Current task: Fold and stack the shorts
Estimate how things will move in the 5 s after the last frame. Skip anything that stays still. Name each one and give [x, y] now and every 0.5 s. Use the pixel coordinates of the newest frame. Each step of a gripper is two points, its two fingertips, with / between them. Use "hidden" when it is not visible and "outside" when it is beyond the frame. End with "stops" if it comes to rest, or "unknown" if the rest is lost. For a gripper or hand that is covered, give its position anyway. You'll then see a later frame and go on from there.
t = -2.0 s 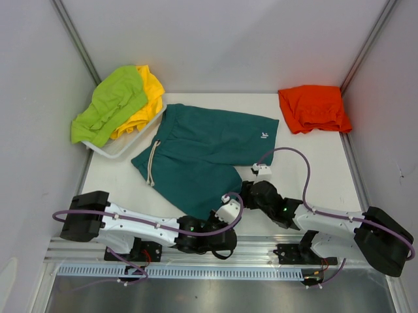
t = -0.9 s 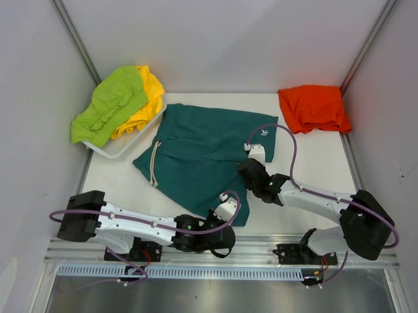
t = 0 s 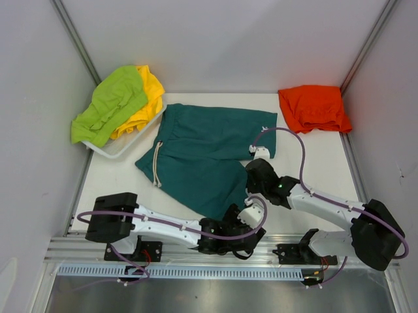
robot's left gripper: [237, 221]/[255, 237] [237, 216]/[253, 228] [242, 217]/[242, 217] [229, 211]/[229, 211] [222, 211]/[222, 211] [218, 209]/[218, 209] [215, 206]/[215, 206] [207, 201]/[207, 201] [214, 208]/[224, 215] [229, 213]/[248, 229] [238, 208]/[259, 221]
robot's right gripper: [250, 182]/[250, 182] [249, 182]/[249, 182] [249, 182]/[249, 182] [250, 181]/[250, 181] [244, 183]/[251, 183] [236, 194]/[247, 192] [236, 188]/[247, 187] [244, 179]/[246, 179] [242, 178]/[242, 178] [238, 179]/[238, 179] [242, 178]/[242, 178]

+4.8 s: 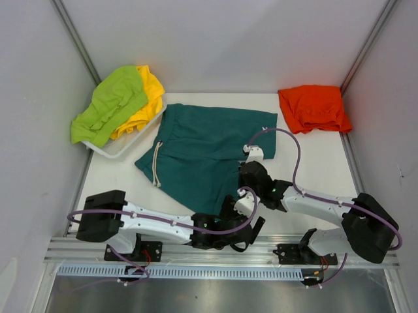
robot's left gripper: [237, 210]/[258, 224] [234, 206]/[257, 219] [233, 209]/[255, 221] [218, 213]/[239, 224] [220, 212]/[242, 220] [224, 210]/[247, 217] [228, 210]/[245, 216] [230, 212]/[230, 212] [224, 210]/[224, 210] [216, 203]/[216, 203] [213, 200]/[213, 200]
robot's right gripper: [239, 178]/[239, 178] [244, 179]/[244, 179] [244, 182]/[244, 182] [238, 181]/[238, 181] [236, 178]/[236, 178] [235, 179]/[235, 179] [234, 179]/[234, 179] [235, 179]/[235, 179] [237, 181]/[237, 181] [231, 183]/[247, 181] [227, 198]/[242, 191]

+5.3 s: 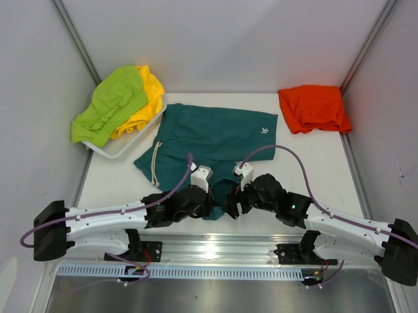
robot's left gripper: [215, 202]/[215, 202] [216, 202]/[216, 202] [218, 203]/[218, 203] [211, 202]/[225, 206] [211, 203]/[225, 206] [219, 206]/[220, 206] [213, 206]/[213, 206] [213, 198]/[213, 198] [208, 189]/[208, 189] [201, 182]/[201, 182] [204, 191]/[204, 191]
robot's right gripper: [221, 207]/[232, 196] [217, 217]/[224, 206] [220, 215]/[220, 215] [220, 215]/[220, 215] [220, 215]/[220, 215] [220, 215]/[220, 215] [223, 202]/[230, 195] [217, 203]/[225, 199] [213, 188]/[223, 185] [225, 179]/[239, 178] [240, 173]/[254, 174]

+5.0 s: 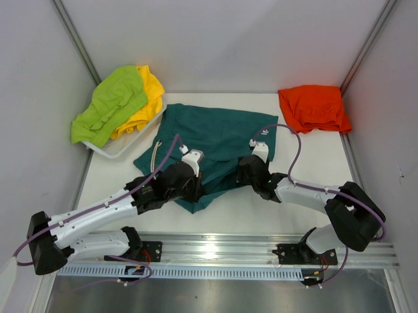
teal shorts: [203, 151] [205, 155] [210, 161] [213, 165] [215, 169] [217, 171] [220, 169] [224, 161] [225, 156] stops
robot's left gripper: [205, 192]/[205, 192] [230, 217]/[230, 217] [242, 228]/[242, 228] [252, 248]/[254, 251] [253, 245]/[266, 258] [236, 213]/[250, 224] [187, 179]/[205, 179] [162, 173]/[181, 168] [156, 183]/[175, 175] [156, 188]/[173, 178] [156, 191]/[173, 180]
robot's right gripper: [240, 172]/[255, 173] [246, 174]/[260, 174] [258, 175]/[274, 176] [260, 179]/[272, 184] [267, 185]/[271, 187] [274, 187]/[276, 188] [277, 181]/[278, 182] [281, 156]/[281, 156] [286, 150]/[297, 156] [274, 190]/[289, 204] [273, 212]/[284, 225]

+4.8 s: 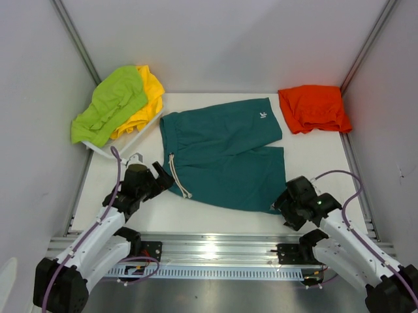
teal shorts: [225, 156] [225, 156] [225, 156] [225, 156] [225, 156] [225, 157] [230, 161] [234, 163] [234, 155] [235, 150] [232, 145]
robot's left gripper: [156, 190]/[173, 179] [156, 190]/[173, 179] [156, 195]/[172, 183] [157, 194]/[170, 184] [165, 186]/[165, 186] [163, 186]/[163, 186] [170, 189]/[170, 189] [176, 191]/[176, 191] [164, 168]/[164, 168] [165, 156]/[165, 156] [160, 141]/[160, 141]
robot's right gripper: [271, 209]/[284, 222] [276, 206]/[283, 217] [282, 209]/[282, 209] [284, 209]/[284, 209] [284, 211]/[284, 211] [289, 205]/[289, 205] [302, 195]/[302, 195] [310, 187]/[310, 187] [311, 158]/[311, 158] [300, 129]/[300, 129] [293, 114]/[293, 114]

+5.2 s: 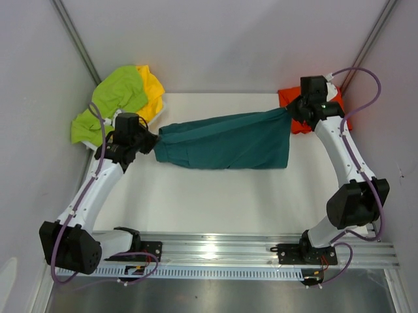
teal shorts: [230, 142] [226, 134] [225, 130] [228, 137] [233, 176] [228, 185] [223, 190] [222, 192] [219, 192] [221, 189] [221, 189]
robot's left gripper: [159, 138]/[159, 138] [158, 129]/[158, 129] [161, 118]/[161, 118] [155, 138]/[155, 138] [151, 162]/[151, 162] [149, 162]/[149, 162] [149, 167]/[149, 167] [146, 171]/[146, 171] [147, 172]/[147, 172] [135, 179]/[151, 162] [140, 187]/[158, 173]
robot's right gripper: [290, 111]/[290, 111] [283, 100]/[283, 100] [281, 96]/[281, 96] [296, 123]/[296, 123] [317, 164]/[317, 164] [300, 145]/[300, 145] [301, 162]/[301, 162] [298, 171]/[298, 171] [287, 161]/[287, 161] [280, 148]/[297, 163] [258, 156]/[278, 165]

